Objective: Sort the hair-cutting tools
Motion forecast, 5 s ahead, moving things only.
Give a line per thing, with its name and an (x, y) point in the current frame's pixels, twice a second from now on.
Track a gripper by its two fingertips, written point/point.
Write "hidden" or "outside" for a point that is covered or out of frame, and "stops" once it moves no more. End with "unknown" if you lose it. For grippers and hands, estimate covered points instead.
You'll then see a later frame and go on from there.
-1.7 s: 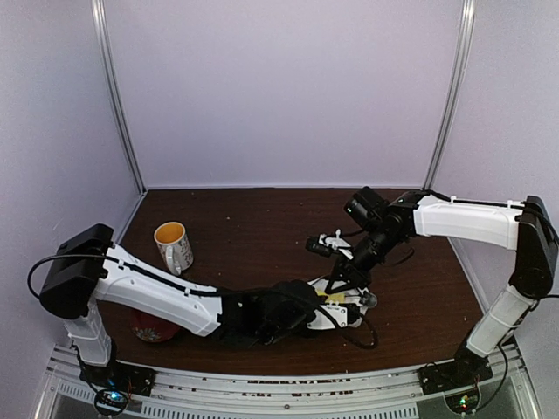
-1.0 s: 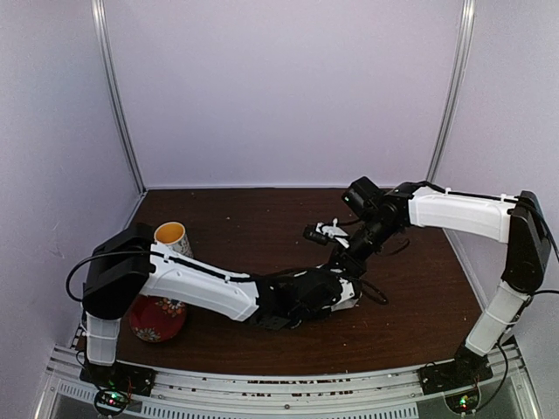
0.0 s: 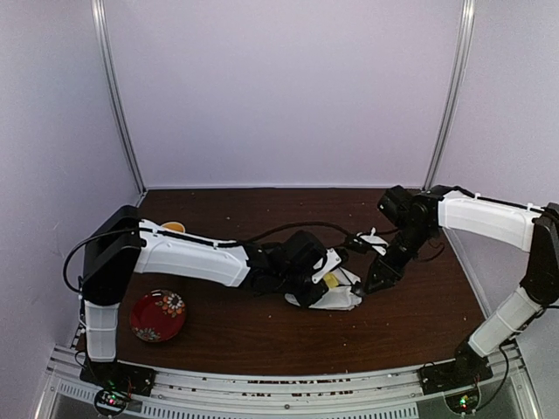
robot's left gripper: (321, 286)/(321, 286) (321, 277)/(321, 278) (324, 268)/(324, 269) (328, 263)/(330, 271) (342, 275)/(346, 297) (324, 245)/(334, 272) (273, 238)/(292, 250) (274, 264)/(290, 263) (281, 267)/(294, 263) (290, 269)/(294, 267) (296, 265)/(296, 265)
robot's right gripper: (366, 291)/(370, 282) (364, 298)/(364, 298) (373, 297)/(373, 297) (377, 297)/(377, 297) (363, 283)/(364, 282) (362, 281)/(363, 280) (365, 276)/(370, 264) (367, 229)/(379, 204) (344, 270)/(349, 246) (334, 276)/(339, 252) (326, 274)/(332, 256)

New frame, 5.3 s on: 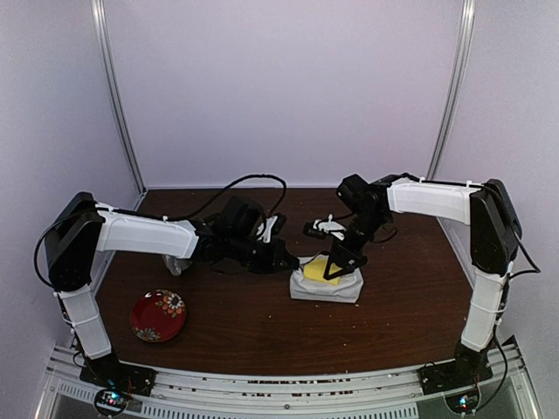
white zippered pouch: (327, 278) (325, 278) (322, 279) (321, 277) (320, 281) (320, 285) stops
robot's left gripper: (295, 266)/(296, 266) (293, 268)/(294, 268) (293, 265)/(293, 265) (296, 267)/(296, 267) (293, 277)/(295, 277) (248, 242)/(282, 260) (295, 220)/(317, 236) (311, 251)/(330, 268) (314, 259)/(331, 276) (313, 266)/(325, 277) (307, 265)/(322, 275)
robot's right gripper: (326, 278)/(330, 260) (325, 277)/(328, 264) (324, 269)/(325, 267) (321, 277)/(339, 256) (335, 263)/(351, 241) (361, 258)/(375, 243) (360, 258)/(372, 251) (355, 267)/(360, 265) (353, 264)/(356, 263) stops

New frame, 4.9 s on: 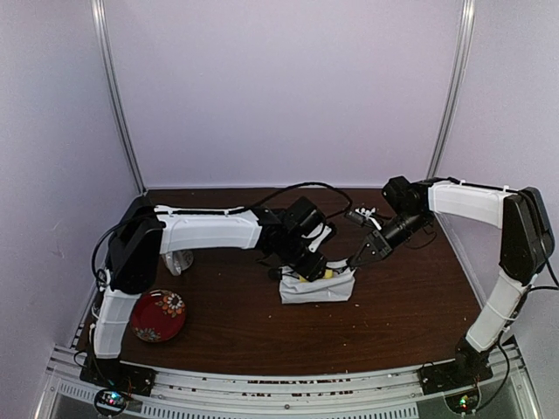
white zippered pouch: (316, 283) (316, 283) (316, 283) (316, 283) (315, 279) (312, 277) (314, 300) (316, 312) stops
yellow sponge: (315, 275) (313, 274) (313, 274) (313, 275) (313, 271) (312, 266) (312, 292) (313, 305) stops
robot's left gripper: (309, 266)/(322, 275) (291, 234)/(313, 249) (256, 281)/(277, 287) (275, 279)/(285, 279) (282, 276)/(283, 276) (275, 279)/(276, 279) (263, 321)/(278, 329) (296, 274)/(317, 288) (300, 291)/(316, 302) (312, 300)/(315, 301) (306, 274)/(321, 284)
robot's right gripper: (353, 264)/(353, 264) (354, 265)/(354, 265) (354, 266)/(354, 266) (354, 267)/(354, 267) (354, 267)/(355, 267) (360, 256)/(360, 256) (352, 281)/(352, 281) (352, 281)/(352, 281) (352, 282)/(352, 282) (354, 285)/(354, 285) (352, 276)/(352, 276)

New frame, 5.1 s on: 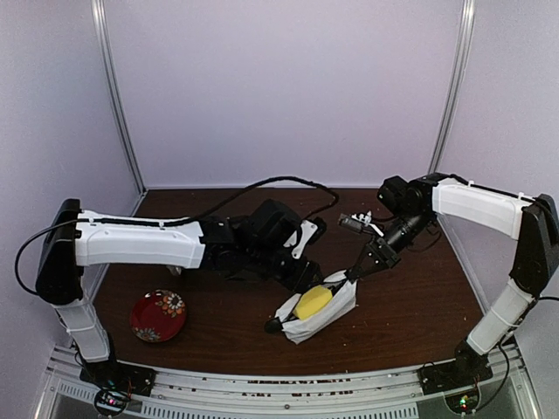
white zippered pouch: (316, 308) (315, 308) (315, 308) (315, 308) (315, 308) (315, 307) (322, 299) (329, 291) stops
yellow sponge: (312, 302) (311, 304) (310, 305) (311, 305) (312, 305) (311, 303) (315, 296) (321, 287) stops
robot's left gripper: (306, 270)/(322, 280) (327, 276)/(330, 278) (328, 295)/(338, 300) (334, 283)/(342, 286) (338, 287)/(339, 287) (334, 283)/(334, 283) (307, 302)/(308, 302) (279, 318)/(279, 318) (304, 268)/(321, 274) (303, 279)/(316, 285) (308, 291)/(318, 295)
robot's right gripper: (352, 276)/(352, 276) (352, 276)/(352, 276) (351, 276)/(351, 276) (351, 276)/(350, 276) (351, 276)/(351, 276) (350, 273)/(350, 273) (356, 268)/(356, 267) (364, 258)/(365, 258) (364, 260)/(365, 260) (364, 261)/(364, 261) (364, 265)/(364, 265)

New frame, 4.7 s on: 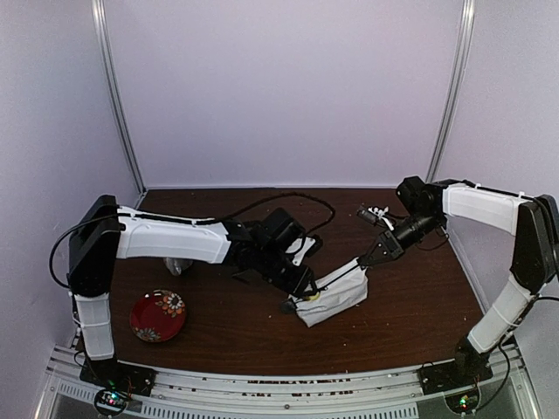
yellow sponge: (321, 291) (320, 289) (319, 288) hidden hidden hidden hidden hidden hidden hidden (328, 280)
robot's left gripper: (305, 289)/(315, 293) (300, 288)/(313, 296) (284, 268)/(304, 274) (289, 304)/(300, 305) (294, 298)/(295, 298) (286, 270)/(299, 274) (317, 272)/(326, 277) (318, 279)/(329, 283) (321, 282)/(327, 284) (322, 283)/(322, 283) (303, 289)/(303, 289)

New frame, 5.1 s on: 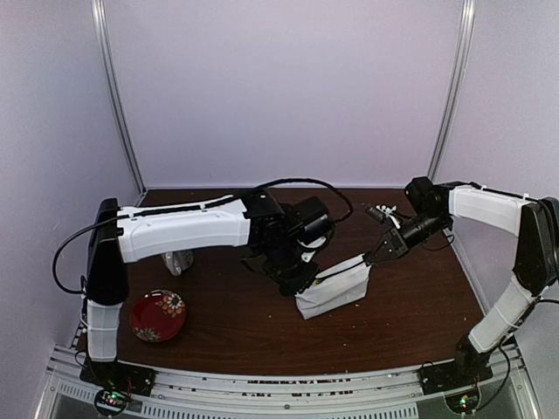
robot's left gripper: (299, 288)/(302, 289) (312, 273)/(323, 277) (317, 281)/(327, 284) (323, 285)/(323, 285) (309, 286)/(310, 286) (313, 285)/(321, 288) (315, 288)/(326, 290) (318, 287)/(325, 288) (319, 269)/(327, 270) (314, 273)/(325, 276) (316, 279)/(326, 283)

